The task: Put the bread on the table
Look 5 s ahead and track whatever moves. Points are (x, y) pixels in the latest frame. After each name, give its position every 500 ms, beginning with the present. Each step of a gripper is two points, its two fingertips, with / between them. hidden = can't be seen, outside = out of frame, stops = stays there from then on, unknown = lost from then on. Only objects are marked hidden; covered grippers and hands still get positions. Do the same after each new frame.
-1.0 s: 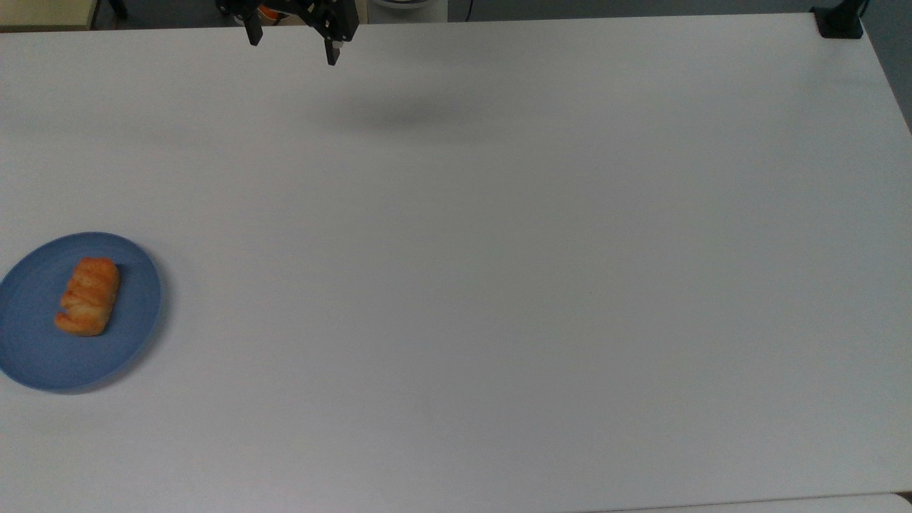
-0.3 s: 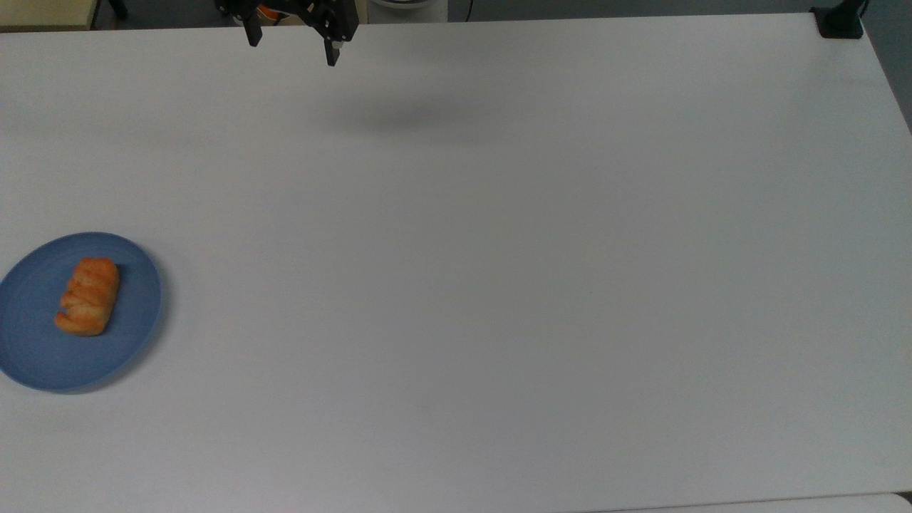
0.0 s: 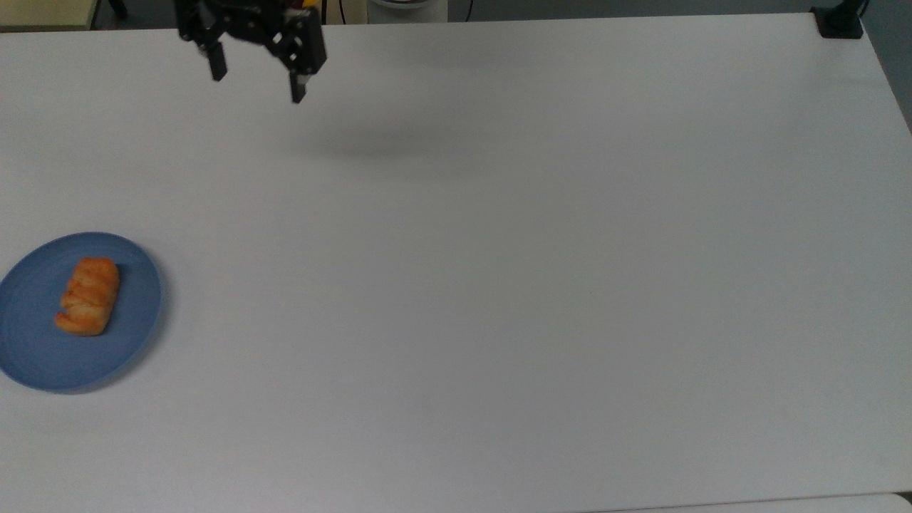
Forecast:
golden bread roll: (88, 296) (88, 296) (88, 296) (88, 296) (88, 296) (90, 298) (90, 301) (52, 262) (67, 168) (223, 115) (378, 122)
gripper: (215, 84)/(284, 104) (75, 182)/(139, 210) (28, 240)/(89, 266) (30, 270)/(88, 296) (40, 278)/(100, 304) (62, 291)/(117, 313) (79, 304)/(100, 312) (41, 264)/(60, 273) (61, 171)/(81, 179) (207, 124)/(228, 126) (375, 135)/(396, 134)

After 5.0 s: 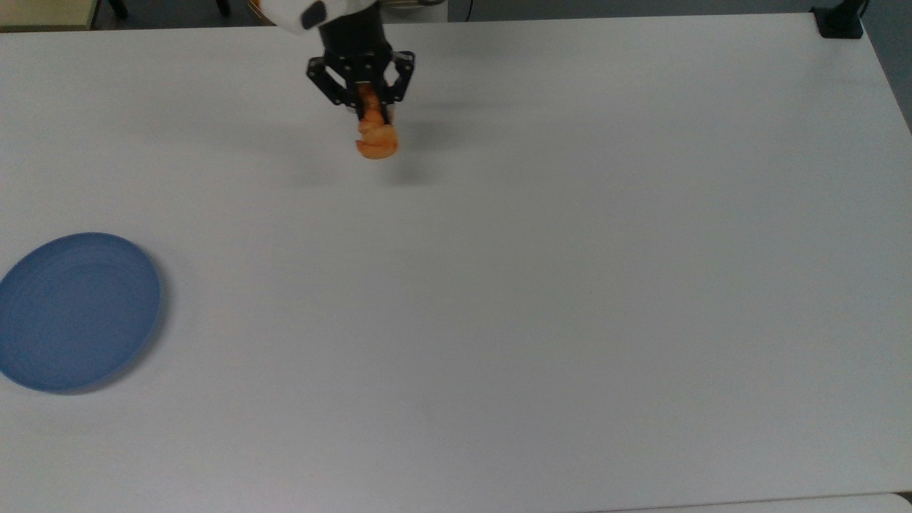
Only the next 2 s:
golden bread roll: (375, 121) (448, 143) stops
gripper: (368, 134)/(388, 133) (448, 152)/(467, 152) (441, 173)/(463, 174) (420, 159)/(471, 165) (394, 134)/(451, 144)

